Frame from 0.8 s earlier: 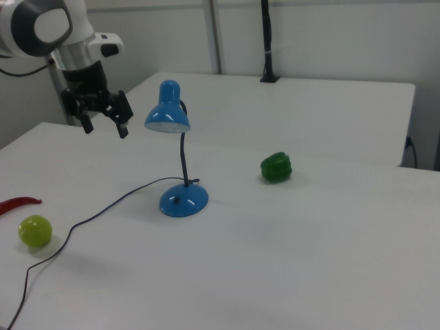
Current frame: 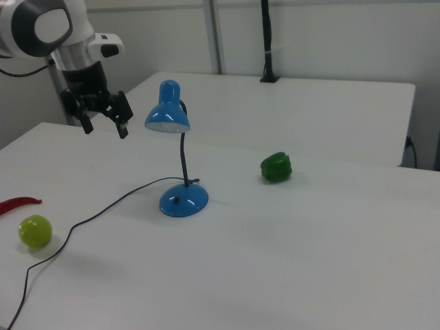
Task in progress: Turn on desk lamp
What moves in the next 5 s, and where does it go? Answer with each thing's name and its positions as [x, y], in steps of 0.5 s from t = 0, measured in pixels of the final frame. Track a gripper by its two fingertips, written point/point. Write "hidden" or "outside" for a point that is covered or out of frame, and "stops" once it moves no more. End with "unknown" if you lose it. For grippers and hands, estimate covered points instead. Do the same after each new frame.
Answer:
gripper: [124, 136]/[92, 132] [123, 138]/[94, 134] [114, 141]/[99, 139] [108, 144]/[105, 144] [109, 152]/[109, 152] [120, 171]/[120, 171] [134, 186]/[133, 186] [148, 191]/[148, 191] [157, 196]/[157, 196] [166, 196]/[166, 196] [173, 196]/[173, 196]

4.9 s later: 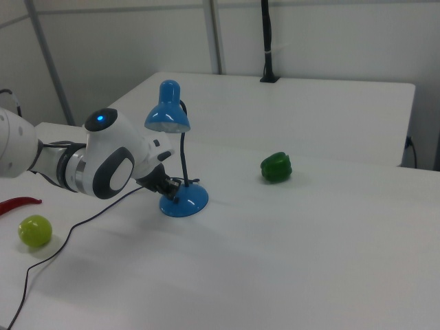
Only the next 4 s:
gripper: [172, 197]/[172, 197] [176, 195]/[176, 195] [178, 197]/[178, 197] [178, 197]/[178, 196] [178, 197]/[178, 197] [162, 205]/[160, 205] [147, 206]/[122, 201] [128, 182]/[100, 173] [120, 142]/[94, 131]

